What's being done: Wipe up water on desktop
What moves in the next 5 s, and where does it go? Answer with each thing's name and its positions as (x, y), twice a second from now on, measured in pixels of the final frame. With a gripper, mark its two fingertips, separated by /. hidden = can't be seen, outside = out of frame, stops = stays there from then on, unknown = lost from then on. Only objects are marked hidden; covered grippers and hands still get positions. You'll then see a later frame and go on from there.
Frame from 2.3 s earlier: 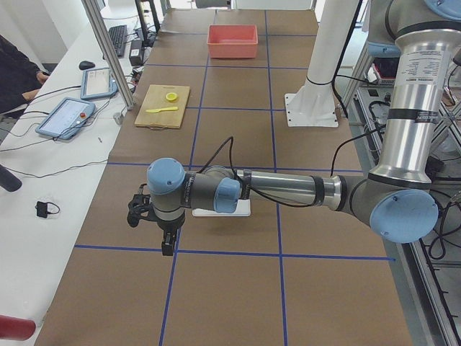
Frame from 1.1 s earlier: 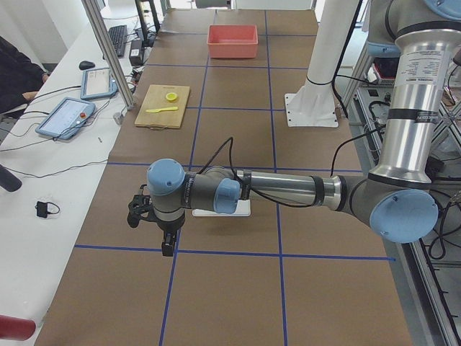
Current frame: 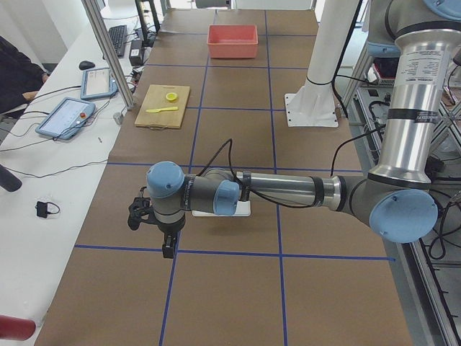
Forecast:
robot's left gripper: (172, 253)/(176, 226) (169, 246)/(175, 220) (165, 241)/(172, 216) (161, 230)/(168, 205) (171, 212)/(173, 188) (186, 210)/(186, 187) (194, 207)/(194, 185) (198, 202)/(199, 185) (201, 194)/(201, 192) (204, 190)/(204, 190) (200, 189)/(200, 188)

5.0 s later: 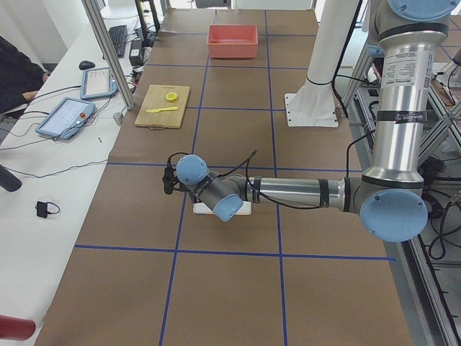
dark grey cloth: (202, 195) hidden hidden (160, 133) (165, 122) (171, 108) (179, 96) (188, 85) (198, 74) (202, 70) (204, 68)
robot's left gripper: (200, 189)/(200, 188) (195, 183)/(195, 182) (180, 160)/(180, 159) (162, 126)/(162, 125) (160, 106)/(159, 105) (167, 94)/(167, 94) (175, 82)/(175, 81) (190, 66)/(190, 65) (198, 60)/(198, 59) (199, 57)/(199, 57) (202, 56)/(201, 56)
robot's right gripper: (226, 6)/(228, 0) (225, 7)/(227, 1) (222, 9)/(223, 4) (213, 11)/(210, 8) (207, 25)/(201, 22) (207, 38)/(198, 34) (209, 50)/(200, 45) (215, 58)/(205, 52) (216, 62)/(206, 55) (216, 64)/(207, 58) (214, 65)/(209, 61)

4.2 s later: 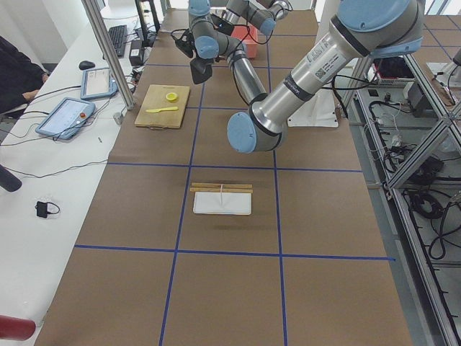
dark grey cloth: (201, 71) (203, 69) (205, 68) (207, 66) (207, 67) (206, 68) (206, 69) (206, 70) (207, 71) (209, 70) (210, 70)
robot's left gripper: (199, 58)/(198, 58) (200, 57)/(199, 56) (203, 56)/(202, 56) (205, 55)/(204, 54) (205, 55)/(204, 55) (205, 56)/(204, 56) (204, 57)/(204, 57) (203, 58)/(202, 58) (203, 58)/(202, 58) (204, 60)/(199, 56) (206, 66)/(193, 54)

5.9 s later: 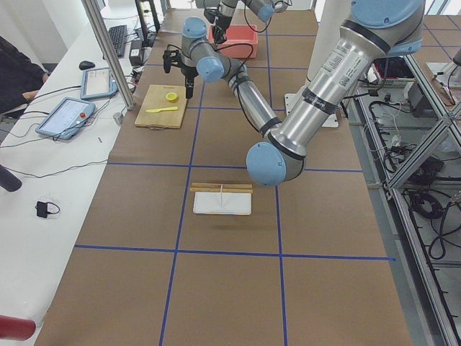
dark grey cloth: hidden hidden (214, 53) (219, 62) (223, 72) (230, 79) (240, 87) (248, 94) (239, 92) (230, 89) (219, 83)
robot's left gripper: (188, 98)/(188, 82) (169, 116)/(176, 102) (154, 138)/(164, 124) (154, 152)/(162, 136) (152, 161)/(160, 145) (150, 164)/(158, 148) stops
robot's right gripper: (214, 51)/(214, 50) (213, 45)/(212, 45) (214, 45)/(214, 45) (219, 55)/(218, 55) (227, 65)/(226, 65) (235, 75)/(235, 75) (246, 87)/(246, 87) (254, 93)/(253, 93) (244, 93)/(244, 93) (228, 89)/(228, 89) (215, 78)/(215, 78)

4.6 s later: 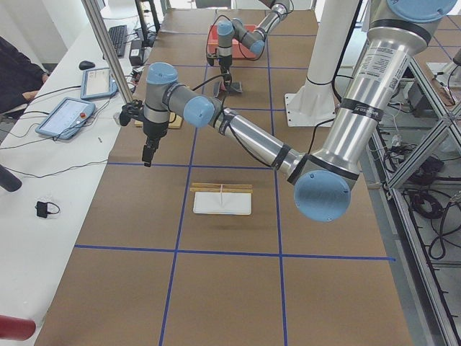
dark grey cloth: (228, 89) (217, 82) (215, 77) (233, 74) (252, 72) (241, 74) (228, 71) (212, 51) (196, 32) (200, 25) (213, 25)
robot's left gripper: (147, 166)/(155, 149) (147, 165)/(155, 149) (147, 168)/(155, 151) (148, 170)/(155, 154) (149, 171)/(156, 154) (148, 170)/(155, 153) (147, 168)/(154, 151) (147, 168)/(155, 151) (151, 175)/(158, 158) (165, 203)/(172, 182) (174, 215)/(180, 193)
robot's right gripper: (225, 87)/(225, 87) (214, 77)/(214, 77) (218, 77)/(218, 77) (241, 74)/(241, 74) (255, 69)/(255, 69) (248, 73)/(247, 72) (225, 72)/(225, 72) (204, 55)/(204, 55) (193, 28)/(193, 28) (199, 14)/(199, 14) (219, 20)/(219, 20)

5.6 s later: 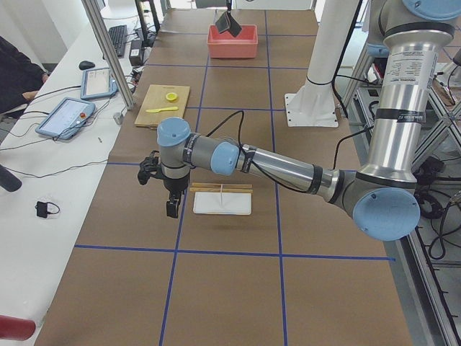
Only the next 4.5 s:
dark grey cloth: (228, 24) (230, 35) hidden hidden hidden hidden hidden hidden hidden hidden
robot's left gripper: (175, 217)/(182, 195) (175, 217)/(181, 195) (175, 218)/(182, 196) (175, 219)/(181, 197) (188, 240)/(194, 216) (201, 258)/(206, 232) (204, 264)/(208, 237) stops
robot's right gripper: (229, 20)/(229, 20) (231, 21)/(231, 20) (230, 17)/(229, 12) (229, 11)/(227, 4) (230, 6)/outside (228, 6)/outside (227, 8)/(227, 2) (227, 4)/outside stops

